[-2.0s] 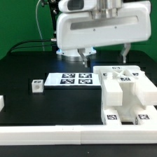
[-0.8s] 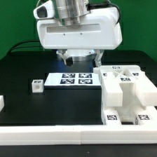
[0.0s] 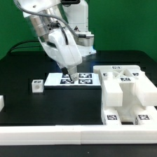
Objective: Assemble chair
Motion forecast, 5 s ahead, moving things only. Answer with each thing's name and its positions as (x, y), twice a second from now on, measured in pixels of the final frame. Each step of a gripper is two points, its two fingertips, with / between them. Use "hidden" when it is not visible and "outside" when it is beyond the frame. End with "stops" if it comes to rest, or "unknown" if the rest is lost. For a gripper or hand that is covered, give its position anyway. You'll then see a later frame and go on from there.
gripper: (67, 74)/(74, 80) (68, 76)/(72, 82) (75, 76)/(79, 83) (81, 81)/(82, 90) (90, 83)/(91, 93) (92, 82)/(91, 92) (96, 79)/(94, 89) (95, 80)/(92, 90) (94, 83)/(86, 91) (113, 85)/(99, 89) (117, 85)/(104, 89)

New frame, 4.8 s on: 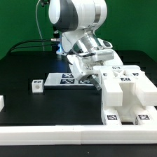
white cube nut: hidden hidden hidden hidden hidden (89, 89) (88, 89) (82, 90) (81, 90) (80, 91) (76, 93)
gripper: (117, 85)/(104, 89) (118, 85)/(105, 89) (123, 89)/(109, 92) (121, 89)/(110, 93) (115, 90)/(109, 91) (91, 90)/(85, 91) (91, 90)/(85, 91) (82, 91)/(77, 93) (81, 89)/(80, 93) (79, 91)/(80, 96) (71, 94)/(74, 97)

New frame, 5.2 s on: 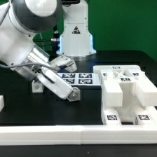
gripper: (71, 94)/(74, 97) (70, 93)/(75, 99) (67, 91)/(73, 96) (60, 88)/(69, 91) (63, 87)/(73, 90) (59, 88)/(80, 88) (55, 89)/(79, 87) (50, 90)/(73, 85) (50, 91)/(69, 83) (52, 92)/(70, 84) (58, 96)/(76, 88)

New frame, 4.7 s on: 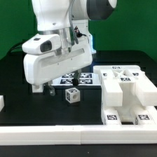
white cube nut: (73, 95) (70, 95) (66, 95) (63, 94) (54, 92) (52, 91) (52, 90) (57, 88) (59, 90) stops
gripper: (55, 93)/(73, 85) (59, 96)/(78, 88) (63, 94)/(72, 91) (56, 93)/(64, 89) (47, 91)/(51, 87) (45, 91)/(44, 87) (45, 91)/(40, 87) (58, 90)/(50, 86) (62, 92)/(47, 86) (59, 93)/(41, 84) (47, 94)/(35, 82)

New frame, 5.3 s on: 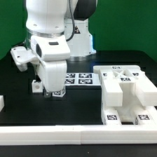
white cube nut: (59, 90) (59, 90) (59, 90) (59, 90) (59, 90) (59, 90) (59, 90) (59, 90) (59, 90) (59, 90) (59, 81)
gripper: (45, 95)/(38, 82) (39, 95)/(44, 82) (38, 94)/(52, 84) (38, 91)/(61, 86) (42, 90)/(66, 88) (42, 89)/(66, 87) (45, 88)/(68, 86) (44, 88)/(66, 88) (46, 88)/(68, 88) (52, 89)/(66, 89) (54, 89)/(64, 89)

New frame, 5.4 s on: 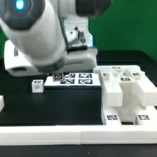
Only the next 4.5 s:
white cube nut: (59, 74) (71, 49) (73, 46) (104, 38) (116, 39) (130, 48) (142, 55) (146, 61) (143, 65) (142, 68)
gripper: (53, 75)/(63, 74) (61, 47)/(73, 46) (66, 46)/(78, 45) (97, 38)/(110, 37) (109, 39)/(122, 38) (126, 48)/(139, 47) (127, 51)/(140, 50) (138, 61)/(150, 60) (135, 65)/(147, 64) (135, 69)/(146, 67)

